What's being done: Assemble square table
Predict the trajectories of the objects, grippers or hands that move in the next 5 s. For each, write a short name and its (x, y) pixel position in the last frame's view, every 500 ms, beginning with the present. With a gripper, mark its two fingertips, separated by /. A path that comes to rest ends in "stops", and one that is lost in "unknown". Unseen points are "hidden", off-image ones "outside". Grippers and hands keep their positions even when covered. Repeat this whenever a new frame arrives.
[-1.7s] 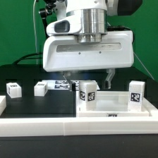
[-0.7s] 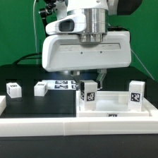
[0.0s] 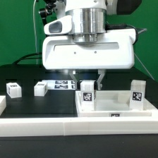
white square tabletop: (112, 106) (112, 106) (112, 106) (112, 106) (112, 106) (112, 106) (112, 106) (112, 107) (111, 107) (110, 108) (107, 108)
white table leg: (88, 96) (89, 94) (90, 95) (91, 95) (91, 96) (91, 96) (91, 96) (90, 96) (88, 96) (85, 96) (81, 96)
white table leg: (138, 95) (138, 93) (138, 94) (138, 95) (138, 95) (138, 95) (138, 95) (138, 96) (136, 96) (135, 97) (131, 98)
gripper: (82, 89)/(94, 89) (84, 87)/(93, 89) (86, 87)/(92, 90) (81, 87)/(97, 91) (77, 87)/(102, 89) (80, 89)/(109, 89) (79, 90)/(106, 88) (76, 90)/(102, 87) (83, 89)/(95, 88) (80, 88)/(93, 89) (74, 87)/(85, 89)

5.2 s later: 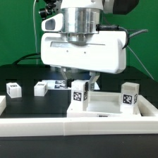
gripper: (72, 87)/(86, 89) (73, 83)/(95, 88) (89, 79)/(107, 83) (95, 76)/(110, 81) (99, 77)/(111, 82) (107, 79)/(109, 86) (110, 80)/(110, 88) (112, 87)/(113, 96) (104, 91)/(105, 100) (102, 94)/(104, 102) (103, 97)/(103, 99)

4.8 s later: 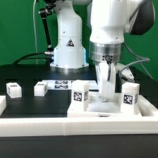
white square tabletop: (106, 108) (109, 108) (111, 108) (109, 108) (103, 107) (98, 106) (95, 105) (97, 102) (99, 99) (96, 97) (90, 95)
white table leg: (80, 96) (84, 97) (87, 98) (90, 98) (93, 98) (98, 98) (105, 97) (117, 94) (124, 89) (124, 85) (119, 82)
white table leg: (130, 98) (134, 98) (137, 98) (137, 97) (133, 93) (128, 90) (125, 88) (121, 84) (113, 81) (103, 79) (91, 78)
gripper: (103, 97)/(103, 99) (103, 97)/(103, 99) (103, 97)/(103, 99) (101, 97)/(102, 99) (84, 97)/(85, 98) (75, 97)/(77, 98) (69, 97)/(72, 98) (67, 97)/(70, 98) (69, 97)/(71, 97) (67, 97)/(69, 97) (70, 96)/(71, 96)

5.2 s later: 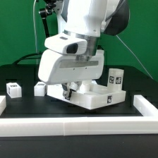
white square tabletop: (86, 95) (89, 94) (91, 97) (92, 99) (91, 99) (93, 99) (97, 101) (109, 103) (111, 108) stops
white table leg: (115, 81) (117, 79) (118, 81) (119, 82) hidden hidden hidden hidden hidden (125, 89) (125, 89)
white table leg: (85, 78) hidden hidden (79, 79) (73, 79) (71, 79) (74, 81) (84, 83) (84, 88) stops
gripper: (68, 96)/(70, 96) (77, 96)/(78, 95) (84, 100)/(85, 99) (90, 100)/(91, 100) (86, 103)/(86, 102) (99, 105)/(99, 104) (98, 106)/(98, 105) (113, 109)/(112, 108) (113, 110)/(113, 109) (112, 106)/(109, 96) (93, 84)/(93, 77)

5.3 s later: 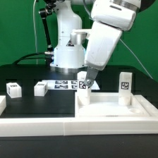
gripper: (89, 83)/(91, 77) (76, 83)/(89, 80) (67, 84)/(89, 85) (47, 78)/(73, 77) (23, 73)/(49, 72) (23, 76)/(49, 76) (29, 82)/(52, 81) (28, 82)/(51, 81) (25, 84)/(47, 84) (28, 85)/(49, 85) (30, 86)/(50, 85)

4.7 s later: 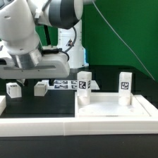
white table leg: (41, 89) (41, 89) (41, 89) (41, 89) (41, 89) (41, 85) (40, 75) (40, 72) (39, 70) (40, 72) (45, 73)
gripper: (29, 85)/(49, 84) (31, 86)/(52, 85) (29, 88)/(50, 87) (30, 88)/(50, 87) (36, 88)/(45, 87) (35, 87)/(45, 87) (34, 73)/(44, 72) (33, 71)/(43, 70) (32, 67)/(43, 67) (31, 67)/(43, 67) (43, 67)/(56, 67)

